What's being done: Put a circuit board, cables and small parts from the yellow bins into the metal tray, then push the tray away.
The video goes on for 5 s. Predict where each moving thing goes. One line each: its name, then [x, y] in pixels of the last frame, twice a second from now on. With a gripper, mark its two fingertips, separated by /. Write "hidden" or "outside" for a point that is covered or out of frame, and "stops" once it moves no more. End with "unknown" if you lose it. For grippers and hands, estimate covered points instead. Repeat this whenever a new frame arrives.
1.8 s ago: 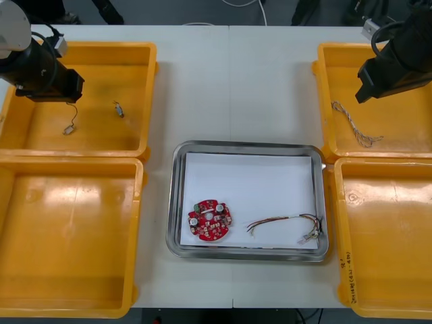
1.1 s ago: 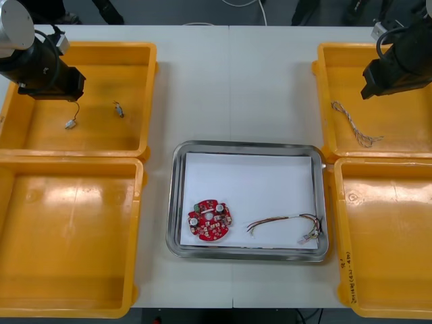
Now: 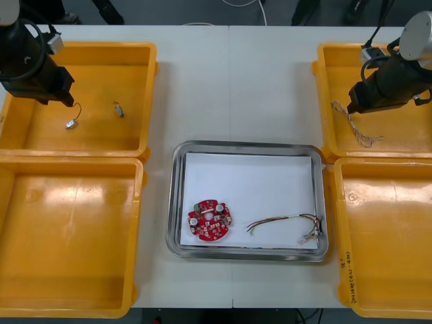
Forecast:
twisted white cable: [354, 126] [355, 125] [355, 125] [355, 124] [362, 116] [378, 109] [391, 90] [368, 80] [359, 95] [351, 112] [344, 126]
robot's left gripper: [71, 105]/[49, 103] [55, 91]/[33, 92] [54, 101]/[32, 103] [54, 108]/[33, 109] [64, 111]/[43, 112] [76, 114]/[56, 113] [81, 119]/[61, 119] [81, 123]/[62, 123] [81, 124]/[63, 124] [74, 122]/[70, 122] [73, 124]/[69, 123]
robot's right gripper: [350, 111]/[369, 109] [344, 119]/[362, 116] [345, 128]/[362, 124] [353, 126]/[354, 126] [357, 117]/[357, 117] [376, 108]/[376, 108] [389, 89]/[390, 89] [368, 81]/[369, 80] [340, 94]/[340, 94] [349, 114]/[349, 113] [346, 127]/[346, 127]

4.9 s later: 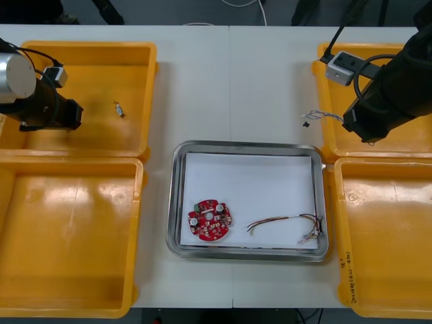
small silver part with long wire: [71, 122] [53, 114] [40, 103] hidden hidden hidden hidden hidden hidden hidden [203, 171]
twisted white cable: [344, 126] [344, 127] [344, 128] [344, 128] [344, 128] [344, 128] [344, 128] [344, 128] [344, 128] [344, 128] [338, 134]
robot's left gripper: [74, 124]/[70, 124] [58, 115]/[53, 115] [45, 104]/[40, 103] [112, 106]/[107, 106] [161, 139]/[156, 139] [194, 152]/[189, 152] [202, 164]/[198, 165] [204, 169]/[200, 169] [213, 171]/[194, 171] [214, 170]/[193, 172] [198, 154]/[176, 158]
robot's right gripper: [346, 127]/[346, 126] [345, 128]/[346, 128] [345, 129]/[346, 128] [346, 129]/[346, 128] [346, 129]/[346, 128] [346, 129]/[346, 128] [346, 129]/[346, 128] [346, 129]/[346, 128] [346, 129]/[346, 128] [346, 129]/[346, 128] [341, 135]/[341, 134]

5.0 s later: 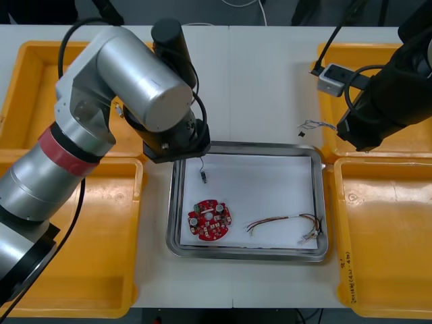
twisted white cable: [338, 134] [316, 155] [295, 173] [280, 180] [274, 180] [274, 182] [274, 185] stops
robot's left gripper: [198, 154]/[176, 158] [168, 114]/[144, 120] [132, 102]/[108, 106] [120, 101]/[97, 102] [119, 97]/[98, 99] [115, 96]/[95, 99] [121, 101]/[101, 104] [124, 108]/[105, 111] [124, 113]/[105, 116] [125, 116]/[106, 118] [121, 116]/[111, 118]
robot's right gripper: [341, 135]/[341, 134] [312, 155]/[313, 154] [295, 171]/[295, 171] [280, 178]/[280, 177] [277, 174]/[278, 174] [274, 182]/[274, 181] [278, 182]/[278, 181] [276, 190]/[282, 171] [285, 191]/[292, 171] [307, 172]/[316, 152] [335, 128]/[349, 109]

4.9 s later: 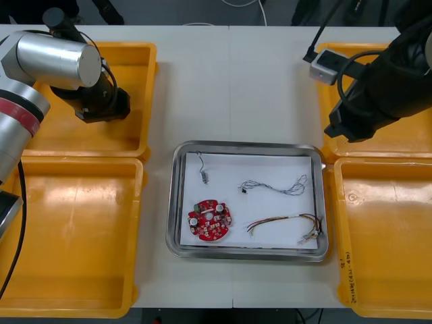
robot's left gripper: [122, 116]/[110, 118] [122, 116]/[112, 117] [121, 115]/[111, 116] [113, 107]/[102, 109] [121, 97]/[109, 97] [147, 99]/[135, 100] [180, 118]/[167, 119] [208, 145]/[195, 145] [221, 161]/[209, 162] [222, 168]/[210, 169] [229, 167]/[208, 170]
robot's right gripper: [326, 134]/[339, 114] [383, 116]/[405, 104] outside outside outside outside stops

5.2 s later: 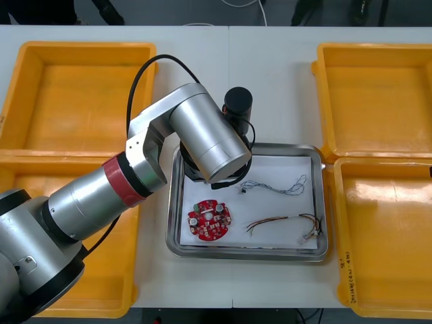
robot's left gripper: [228, 168]/[207, 170] [229, 165]/[208, 167] [228, 161]/[207, 164] [213, 155]/[190, 158] [185, 129]/[161, 136] [154, 101]/[129, 106] [117, 107]/[93, 111] [71, 130]/[46, 133] [45, 157]/[19, 161] [32, 177]/[4, 179] [32, 179]/[5, 181]
robot's right gripper: [431, 173]/outside [431, 174]/outside [431, 174]/outside [431, 174]/outside [429, 175]/outside [414, 172]/outside [342, 175]/[362, 162] [295, 204]/[308, 184] [278, 233]/[284, 208] [256, 255]/[258, 229] [253, 267]/[253, 242]

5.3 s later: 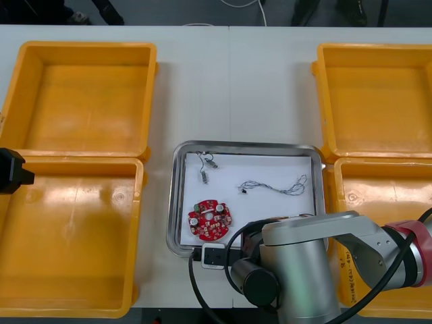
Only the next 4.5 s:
small silver part with long wire: [203, 171] [203, 171] [203, 171] [204, 168] [205, 165] [203, 162] [200, 159] [197, 155] [193, 148] [195, 135]
small silver part with short wire: [211, 161] [211, 161] [211, 161] [212, 158] [213, 155] [211, 152] [208, 150] [205, 145] [200, 138] [202, 126]
twisted white cable: [275, 186] [275, 186] [275, 186] [275, 185] [276, 183] [273, 180] [270, 177] [268, 169] [263, 157] [264, 144]
metal tray with white liner: [248, 201] [248, 201] [248, 201] [248, 199] [248, 196] [246, 193] [242, 190] [242, 183] [239, 173] [240, 159]
red circuit board: [210, 220] [210, 220] [210, 220] [210, 217] [210, 213] [207, 210] [205, 207] [204, 202] [202, 194] [205, 180]
multicoloured wire harness: [289, 225] [289, 225] [289, 225] [289, 223] [288, 222] [286, 218] [283, 215] [282, 206] [280, 193] [280, 179]
robot's right gripper: [249, 265]/[249, 240] [250, 269]/[252, 244] [249, 268]/[250, 244] [249, 258]/[249, 251] [248, 252]/[249, 246] [243, 247]/[243, 240] [242, 243]/[243, 237] [243, 236]/[243, 231] [243, 223]/[243, 218] [246, 210]/[245, 205]

